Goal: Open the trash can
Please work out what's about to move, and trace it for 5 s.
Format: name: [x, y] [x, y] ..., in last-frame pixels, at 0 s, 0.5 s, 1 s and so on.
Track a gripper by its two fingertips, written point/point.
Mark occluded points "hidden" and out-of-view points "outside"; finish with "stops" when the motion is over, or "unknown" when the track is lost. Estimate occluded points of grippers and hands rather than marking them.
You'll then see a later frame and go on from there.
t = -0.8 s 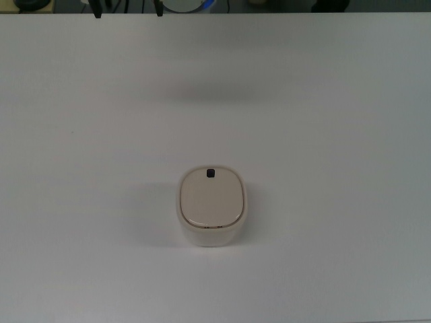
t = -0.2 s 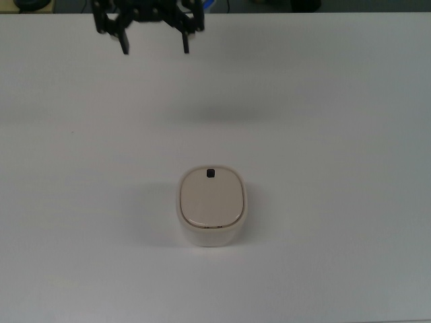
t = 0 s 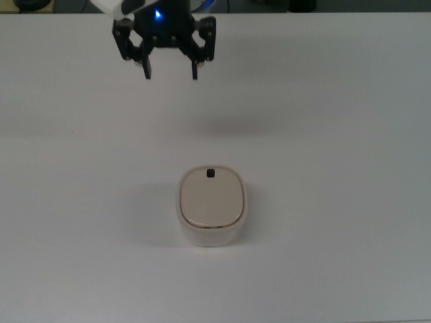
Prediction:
beige trash can lid: [212, 197] [212, 197] [212, 197] [212, 197] [213, 197] [213, 201] [213, 207] stops
gripper: [151, 76]/[195, 78] [174, 109]/[188, 110] [195, 141]/[196, 141] [197, 166]/[198, 166] [200, 182]/[201, 182] [203, 179]/[212, 180] [177, 125]/[216, 133] [126, 48]/[181, 58] [118, 34]/[173, 41] [104, 24]/[160, 32] [98, 26]/[153, 34]

